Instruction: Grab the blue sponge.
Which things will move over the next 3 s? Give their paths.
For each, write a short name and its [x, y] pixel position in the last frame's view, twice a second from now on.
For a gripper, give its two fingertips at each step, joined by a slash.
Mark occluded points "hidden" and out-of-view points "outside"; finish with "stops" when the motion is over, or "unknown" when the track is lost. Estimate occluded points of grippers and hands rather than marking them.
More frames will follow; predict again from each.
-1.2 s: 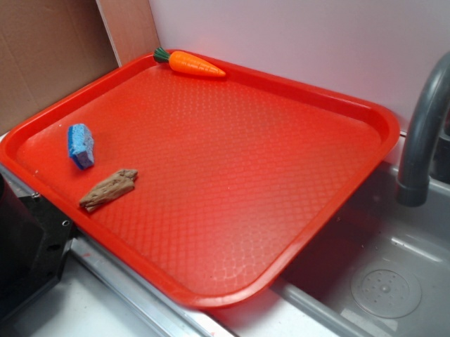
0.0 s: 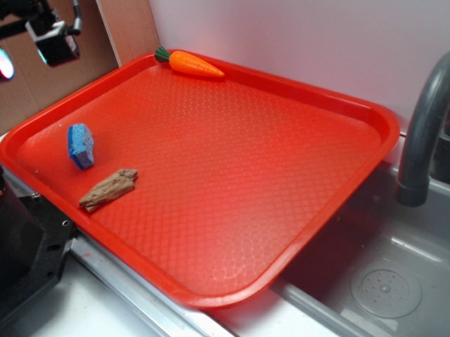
blue sponge: [81, 146] [81, 146] [82, 146] [75, 142] [60, 100] [52, 55] [73, 29]
robot's right gripper: [13, 78]/[67, 61] [30, 125]/[82, 106] [62, 149]/[112, 139] [77, 158]/[106, 153] [53, 87]/[81, 86] [85, 68]/[110, 77] [124, 42]/[146, 53]

